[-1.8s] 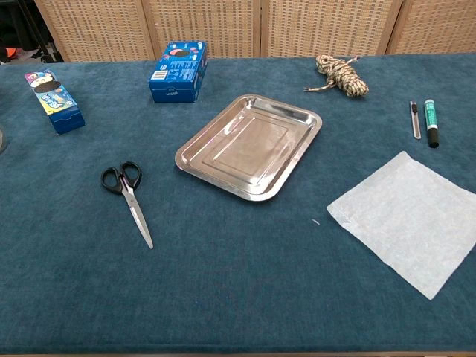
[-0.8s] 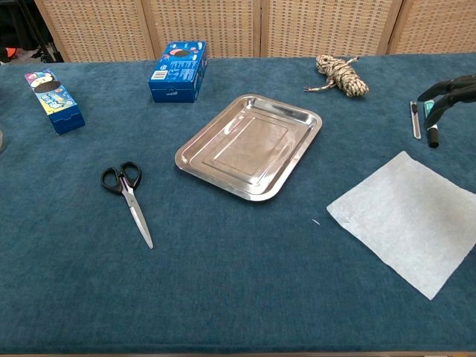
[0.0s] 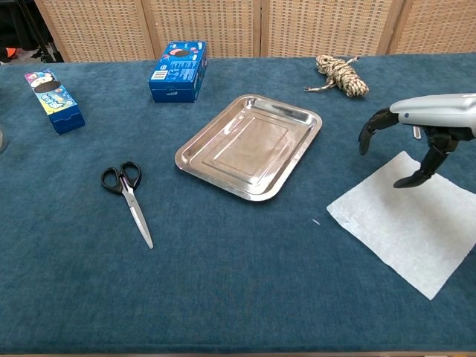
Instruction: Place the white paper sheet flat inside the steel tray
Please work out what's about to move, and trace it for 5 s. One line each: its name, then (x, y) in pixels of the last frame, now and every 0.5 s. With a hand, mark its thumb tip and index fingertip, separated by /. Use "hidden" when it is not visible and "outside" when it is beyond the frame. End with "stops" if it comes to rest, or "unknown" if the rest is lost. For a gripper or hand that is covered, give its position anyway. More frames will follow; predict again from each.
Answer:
white paper sheet: (416, 219) (416, 219) (418, 226) (418, 225) (399, 202) (334, 164) (279, 168) (259, 154) (247, 144) (243, 139) (246, 144)
right robot hand: (394, 186)/(362, 154) (393, 182)/(373, 162) (393, 180)/(386, 168) (395, 174)/(399, 167) (385, 150)/(394, 144) (332, 107)/(342, 101) (266, 122)/(273, 115) (249, 116)/(254, 110) (238, 113)/(242, 107) (235, 111)/(237, 104) (252, 109)/(222, 85)

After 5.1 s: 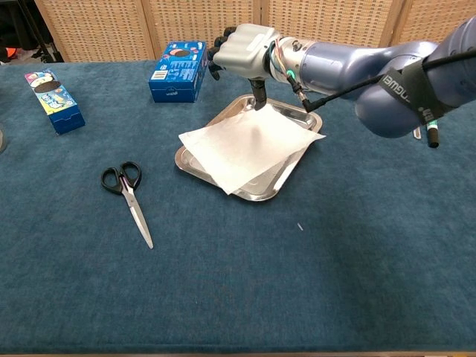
right robot hand: (257, 109)/(217, 79) (242, 97)/(215, 74) (311, 109)/(309, 104) (346, 141)/(343, 137) (342, 156)/(338, 151) (333, 169)/(329, 164) (332, 170)/(329, 164) (332, 159)/(328, 154) (330, 158)/(326, 152) (326, 154)/(323, 149) (320, 148)/(317, 143)

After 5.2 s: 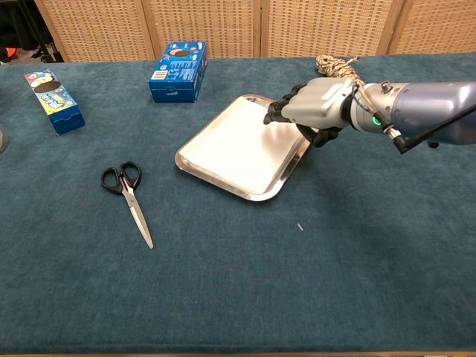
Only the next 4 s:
white paper sheet: (243, 143) (243, 143) (243, 143) (244, 143) (250, 143) (254, 143) (251, 147) stops
right robot hand: (317, 146)/(314, 141) (306, 155)/(303, 150) (324, 160)/(321, 155) (303, 193)/(299, 188) (306, 200)/(302, 195) (312, 201)/(308, 196) (294, 178)/(290, 173) (300, 103)/(253, 52) (454, 87)/(465, 0)

